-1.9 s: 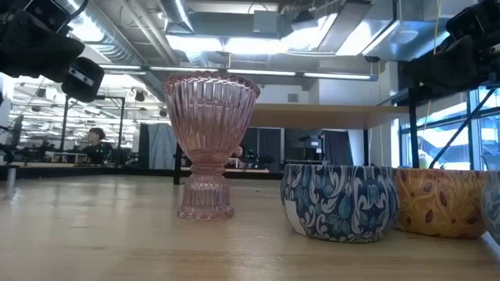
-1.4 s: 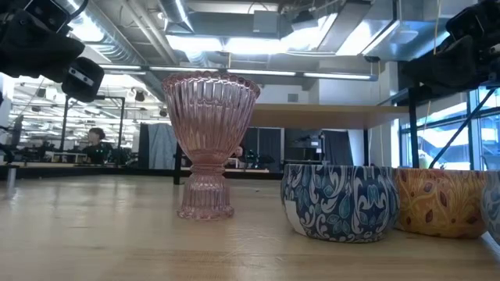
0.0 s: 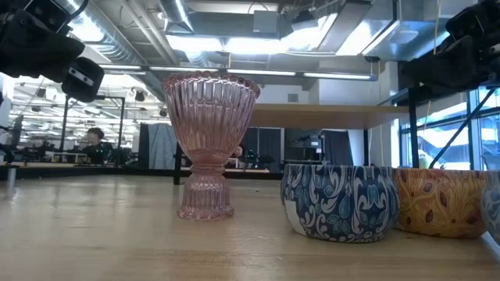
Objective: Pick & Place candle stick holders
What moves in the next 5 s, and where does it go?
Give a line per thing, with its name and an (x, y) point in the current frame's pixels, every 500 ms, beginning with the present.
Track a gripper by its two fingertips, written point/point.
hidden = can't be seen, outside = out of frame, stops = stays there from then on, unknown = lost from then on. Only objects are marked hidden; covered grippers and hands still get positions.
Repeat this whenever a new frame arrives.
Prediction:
robot's left gripper: (78, 50)/(77, 49) (78, 50)/(77, 49) (78, 49)/(77, 49) (78, 49)/(77, 49) outside outside outside outside outside outside outside
robot's right gripper: (401, 67)/(401, 67) (401, 67)/(401, 67) (401, 67)/(401, 67) (401, 67)/(401, 67) (401, 67)/(401, 67) (401, 67)/(401, 67) (401, 67)/(401, 67) (402, 69)/(401, 69) (405, 84)/(405, 85) outside outside

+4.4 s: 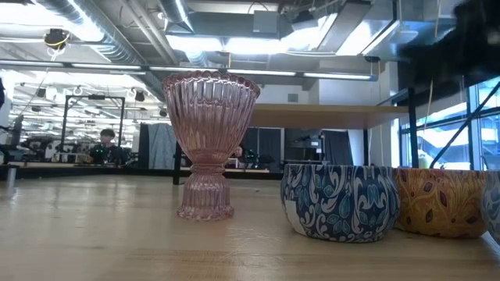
robot's right gripper: (397, 48)/(397, 48) outside outside outside (484, 13)/(483, 14) outside outside outside outside (411, 40)/(393, 78) outside/(333, 8)

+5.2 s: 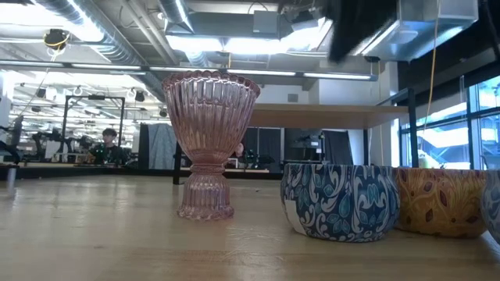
dark blue patterned candle holder: (340, 203) (340, 203) (340, 203) (340, 203) (340, 203) (347, 197) (356, 188) (355, 151) (334, 55) (341, 37) (352, 76)
orange patterned candle holder: (440, 202) (440, 202) (440, 202) (440, 202) (440, 202) (444, 202) (449, 202) stops
robot's right gripper: (363, 20)/(332, 63) (337, 98)/(331, 119) (351, 136)/(345, 149) (349, 165)/(342, 176) (338, 168)/(335, 174) (339, 185)/(336, 188) (341, 187)/(340, 188) (339, 166)/(339, 166) (326, 61)/(326, 62) (332, 31)/(332, 31) (344, 85)/(344, 85)

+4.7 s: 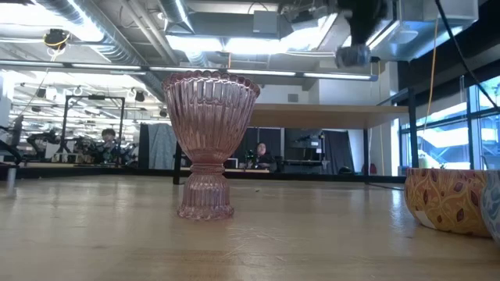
dark blue patterned candle holder: (353, 56) (351, 94) (351, 98) (350, 102) (350, 106) hidden hidden hidden hidden hidden hidden
robot's right gripper: (351, 59)/(351, 59) (351, 97)/(351, 97) (352, 99)/(352, 99) (352, 115)/(352, 115) (353, 117)/(356, 116) (350, 114)/(357, 113) (352, 101)/(359, 101) (337, 97)/(344, 99) (316, 78)/(320, 84) (323, 5)/(316, 20) outside

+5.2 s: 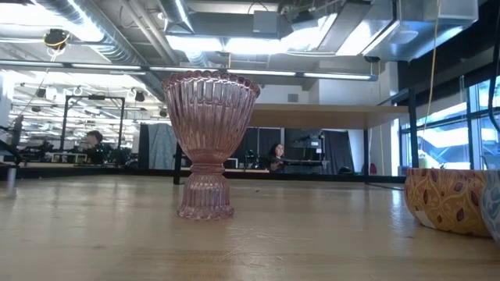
robot's right gripper: outside outside outside outside (486, 70)/(426, 86) (383, 40)/(355, 54) (435, 40)/(404, 55) outside/(343, 6) (292, 44)/(296, 58) (273, 66)/(281, 78) (252, 66)/(262, 77)

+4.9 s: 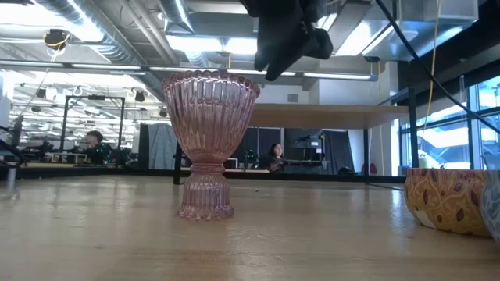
pink ribbed glass candle holder: hidden hidden hidden (216, 153) (225, 153) (231, 152) (237, 152) (236, 153) (238, 153) (251, 152) (264, 153)
robot's right gripper: (258, 69)/(268, 79) (236, 94)/(248, 103) (229, 102)/(241, 112) (226, 115)/(241, 124) (245, 125)/(259, 131) (242, 117)/(257, 126) (256, 123)/(270, 130) (249, 121)/(264, 129) (246, 133)/(262, 140) (261, 141)/(272, 145) (283, 137)/(285, 138)

